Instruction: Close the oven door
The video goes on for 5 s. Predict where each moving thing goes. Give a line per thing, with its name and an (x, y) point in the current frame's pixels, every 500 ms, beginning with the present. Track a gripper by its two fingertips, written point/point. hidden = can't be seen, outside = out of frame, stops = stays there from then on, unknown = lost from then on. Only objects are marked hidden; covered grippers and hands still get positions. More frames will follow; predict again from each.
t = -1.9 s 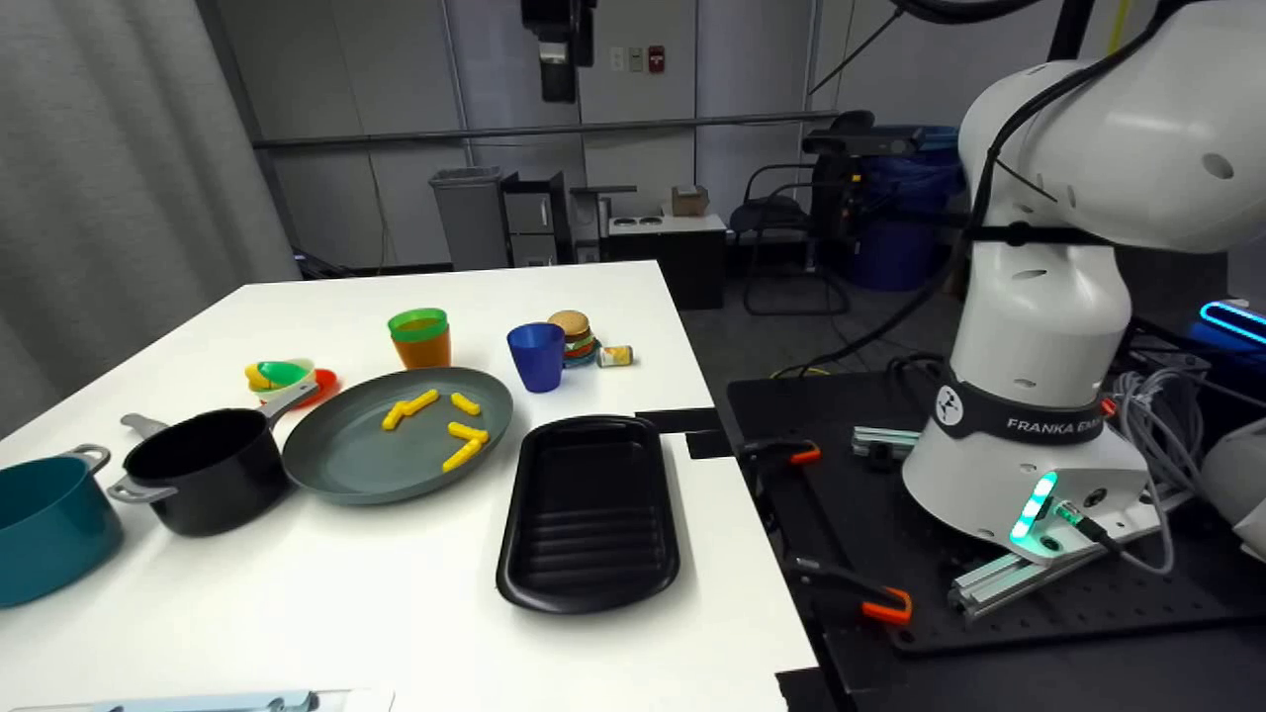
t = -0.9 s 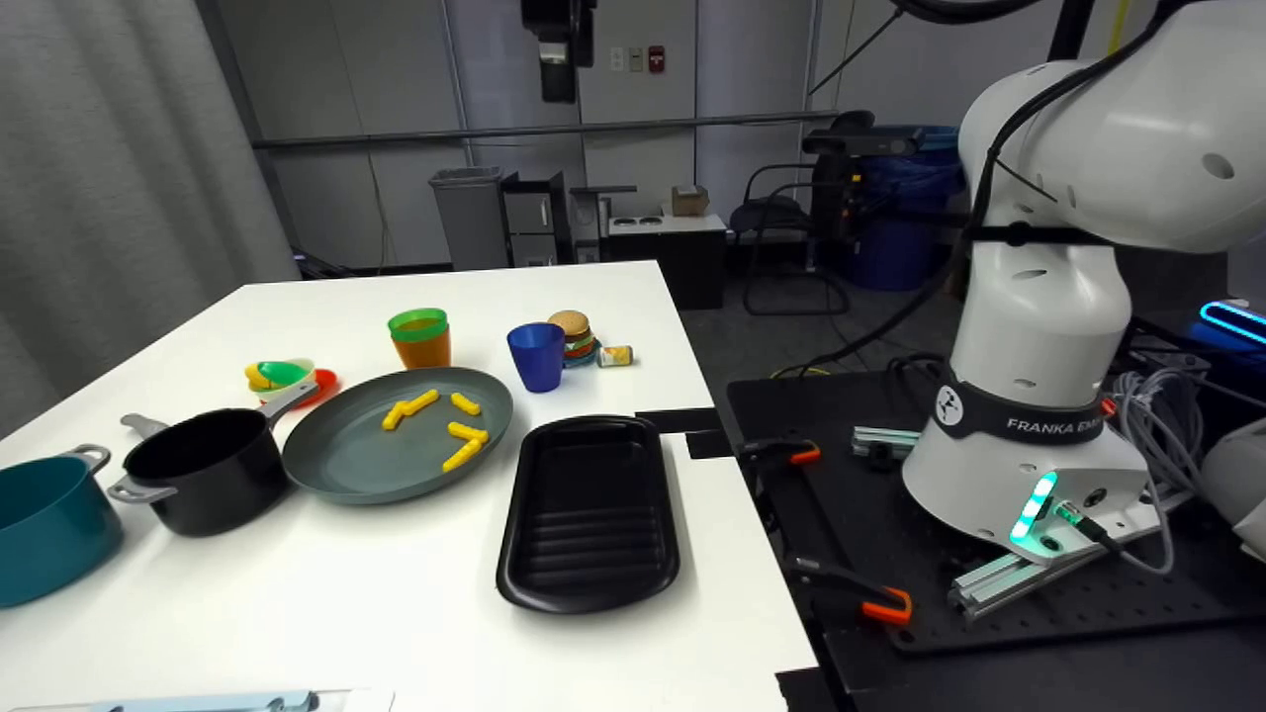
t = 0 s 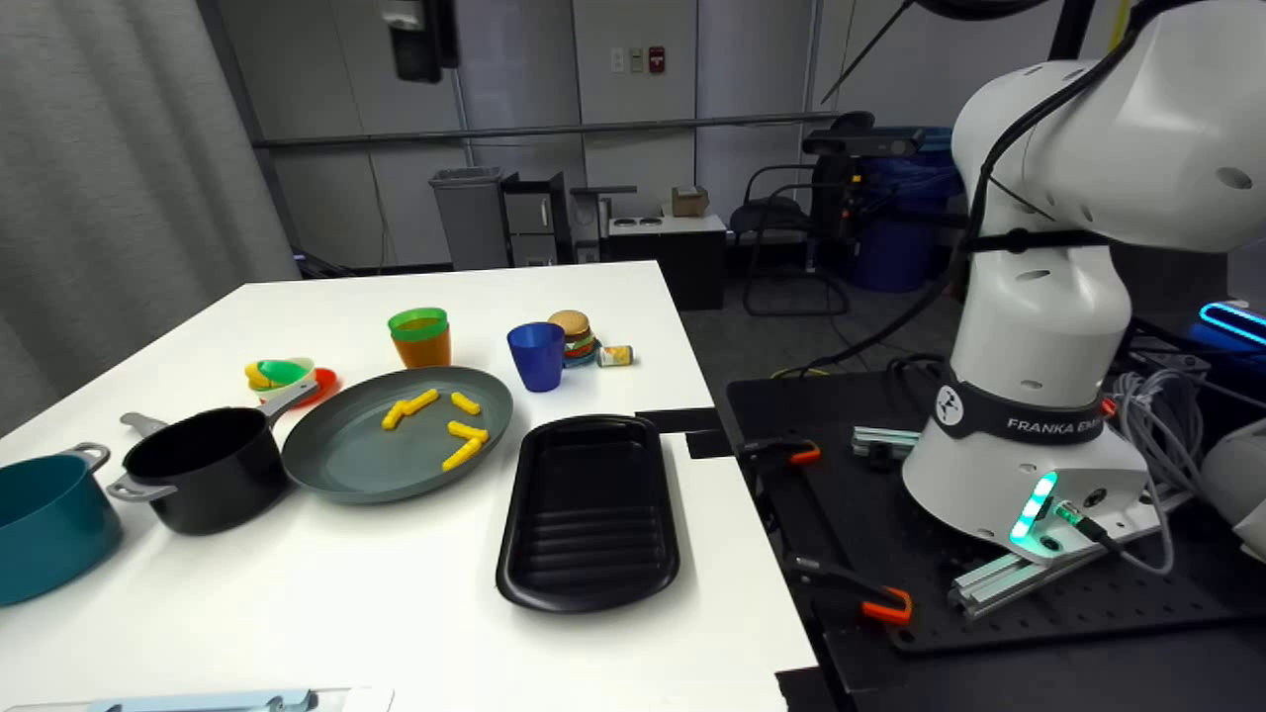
gripper: (438, 62)/(418, 77) (129, 138)/(128, 139) (115, 241)/(113, 242) (131, 316)/(129, 317) (74, 393)/(72, 394) (15, 409)/(13, 410) outside outside (137, 389)/(136, 390) (305, 453)/(304, 454) (340, 526)/(339, 527)

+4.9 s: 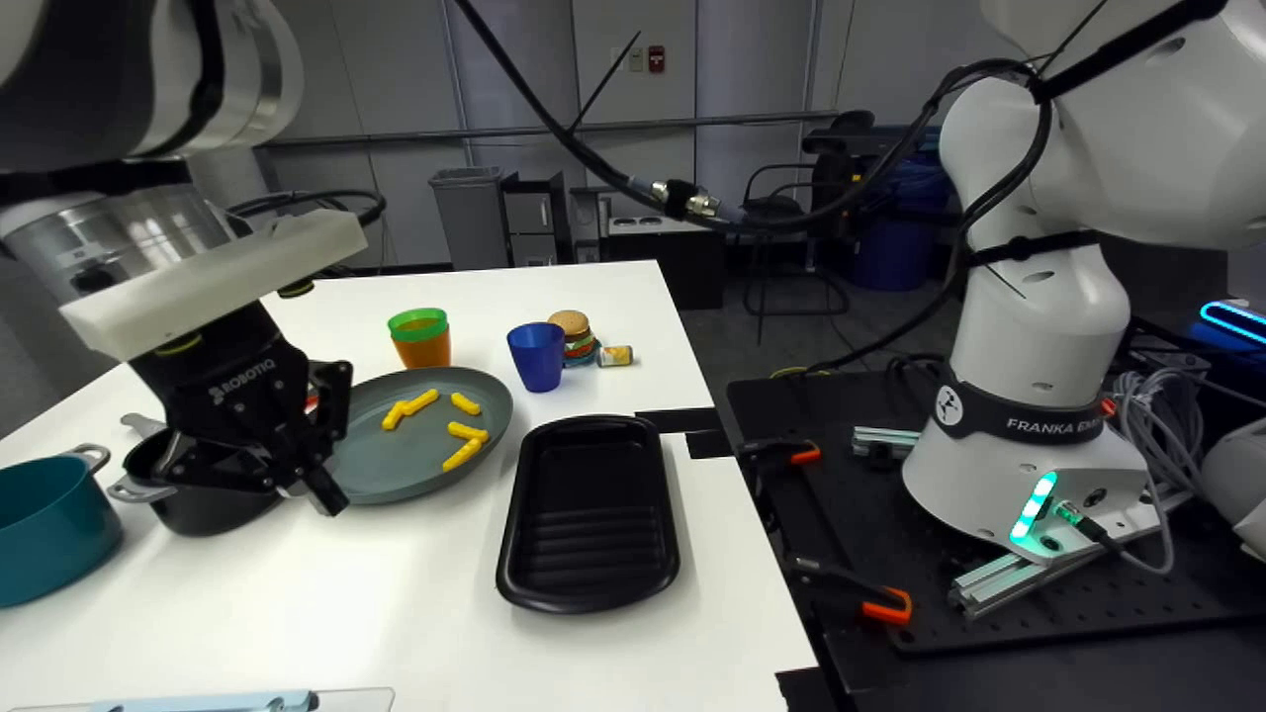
gripper: (340, 504)/(339, 505) (332, 576)/(331, 577) (321, 635)/(320, 636) (323, 678)/(322, 679) (328, 683)/(327, 683) (329, 685)/(328, 685) (306, 662)/(304, 663) (163, 639)/(161, 639) (79, 672)/(76, 673) (178, 568)/(175, 570) (285, 407)/(283, 408)

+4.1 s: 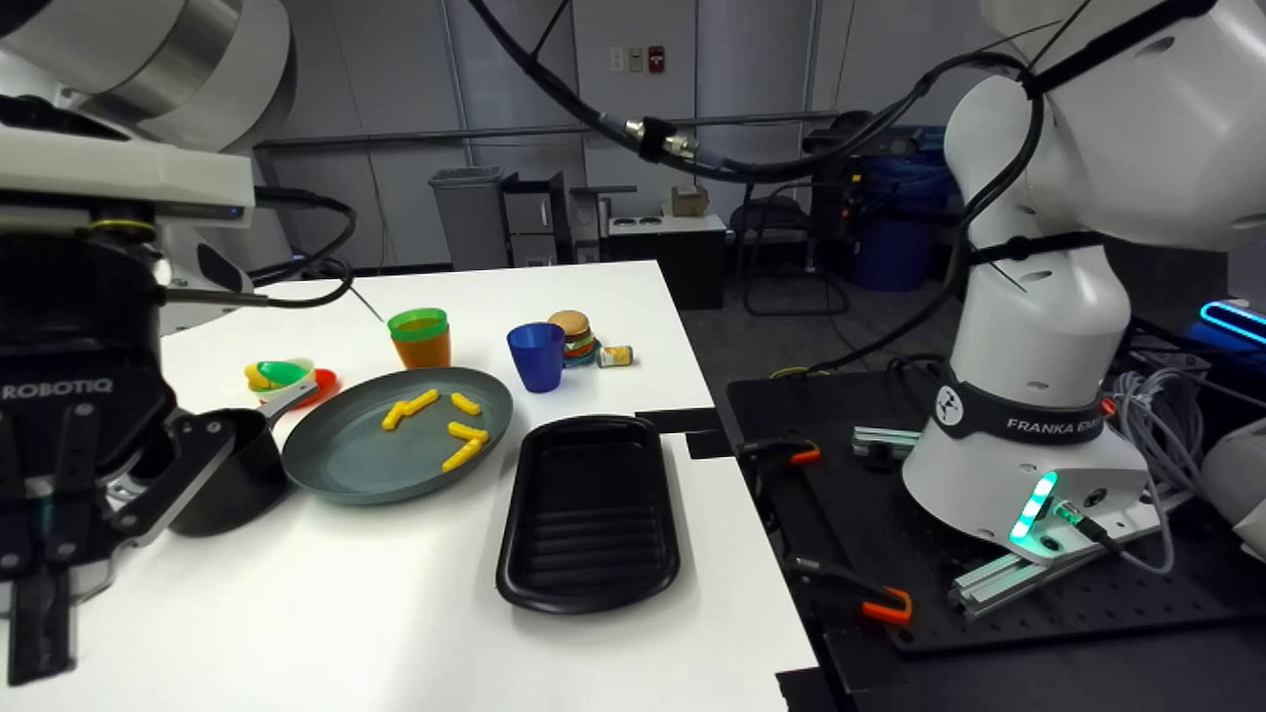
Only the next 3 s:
gripper: (71, 675)/(68, 676) (200, 542)/(198, 543) (290, 392)/(288, 393) (320, 311)/(319, 312) (413, 247)/(413, 248) (490, 189)/(489, 190) (527, 155)/(510, 170)

